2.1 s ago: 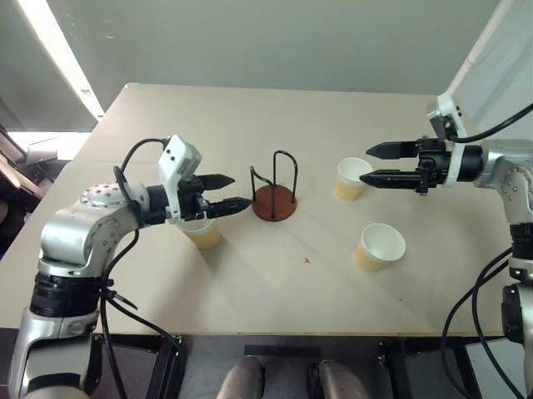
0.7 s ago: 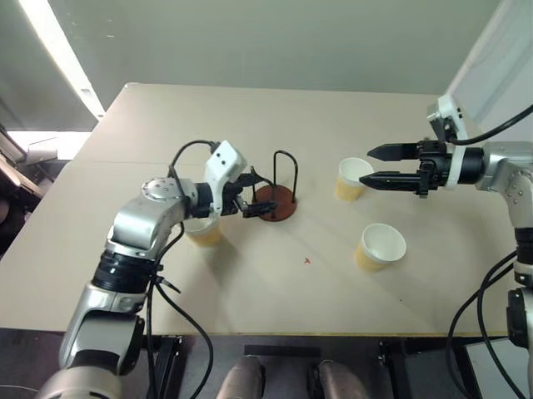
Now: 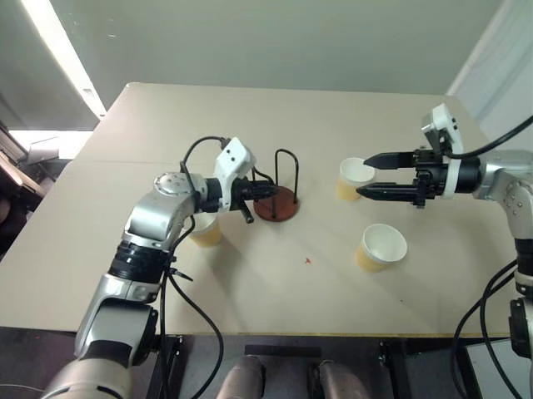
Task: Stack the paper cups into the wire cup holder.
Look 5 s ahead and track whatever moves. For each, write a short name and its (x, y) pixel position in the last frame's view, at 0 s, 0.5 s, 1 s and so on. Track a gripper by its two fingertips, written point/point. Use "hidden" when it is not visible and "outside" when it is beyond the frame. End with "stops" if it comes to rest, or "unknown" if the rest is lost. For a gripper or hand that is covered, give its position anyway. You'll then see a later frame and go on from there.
wire cup holder with wooden base: (276, 192) (288, 217) (300, 235) (308, 246) stops
yellow paper cup: (353, 179) (353, 179) (353, 179) (353, 179) (353, 179) (353, 179) (353, 179) (353, 179) (351, 174) (338, 172) (325, 202)
left gripper: (277, 188)/(280, 191) (286, 211)/(288, 215) (298, 233)/(300, 238) (303, 245)/(303, 258) (292, 230)/(289, 269) (265, 205)/(270, 243) (242, 183)/(252, 219) (231, 175)/(245, 210) (241, 181)/(250, 218) (257, 186)/(260, 224) (266, 193)/(265, 232)
right gripper: (362, 162)/(356, 190) (373, 169)/(371, 204) (384, 187)/(389, 226) (386, 196)/(393, 238) (380, 190)/(385, 229) (368, 175)/(369, 211) (358, 165)/(357, 197) (356, 178)/(357, 198) (354, 176)/(351, 185) (349, 177)/(344, 190) (335, 208)/(332, 219)

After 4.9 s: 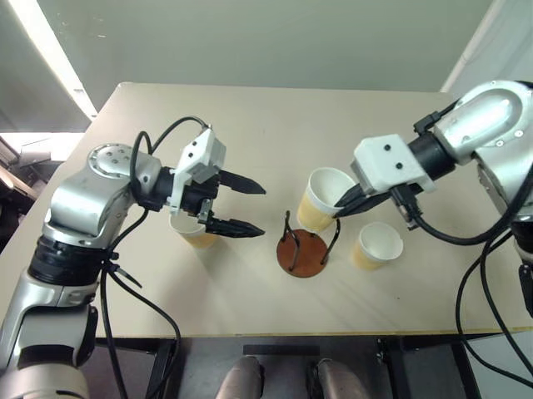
yellow paper cup: (325, 199) (321, 214) (312, 230) (308, 236) stops
yellow paper cup: (197, 225) (196, 225) (193, 224) (190, 224) (190, 226) (190, 226) (190, 226) (190, 214) (233, 191) (279, 170) (306, 172)
left gripper: (266, 193)/(266, 233) (263, 194)/(263, 234) (257, 198)/(258, 239) (229, 207)/(230, 247) (197, 216)/(199, 249) (193, 219)/(197, 256) (190, 223)/(192, 262) (199, 227)/(201, 232) (238, 202)/(242, 210) (278, 178)/(284, 190) (300, 175)/(308, 191)
right gripper: (335, 205)/(332, 216) (329, 207)/(331, 225) (316, 190)/(328, 227) (318, 182)/(333, 226) (328, 185)/(346, 227) (325, 185)/(348, 230) (321, 167)/(338, 213) (321, 157)/(334, 202) (348, 152)/(357, 196) (377, 150)/(379, 193) (378, 141)/(379, 187)

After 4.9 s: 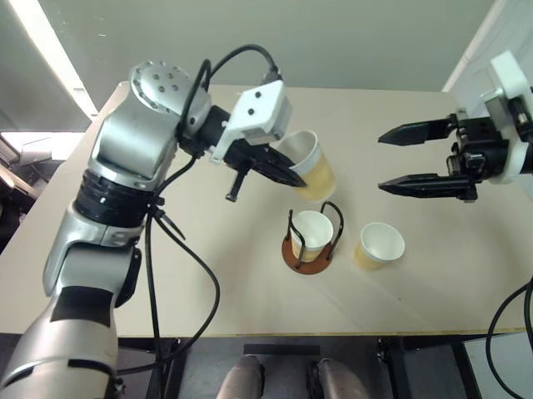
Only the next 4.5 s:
yellow paper cup: (305, 165) (312, 199) (309, 210) (314, 222) (316, 226) (314, 226) stops
yellow paper cup: (379, 247) (379, 247) (379, 247) (379, 247) (379, 247) (379, 247) (372, 242) (369, 176) (348, 179) (321, 202)
left gripper: (298, 168)/(306, 185) (306, 202)/(312, 217) (303, 215)/(307, 228) (322, 199)/(311, 234) (299, 186)/(285, 231) (275, 177)/(268, 225) (243, 177)/(240, 223) (226, 177)/(228, 221) (229, 180)/(231, 224) (235, 184)/(236, 228)
right gripper: (377, 140)/(378, 186) (383, 145)/(382, 188) (386, 144)/(383, 187) (393, 165)/(389, 204) (387, 206)/(387, 247) (373, 232)/(378, 271) (369, 243)/(366, 259) (372, 183)/(364, 196) (352, 187)/(347, 200) (326, 211)/(325, 223)

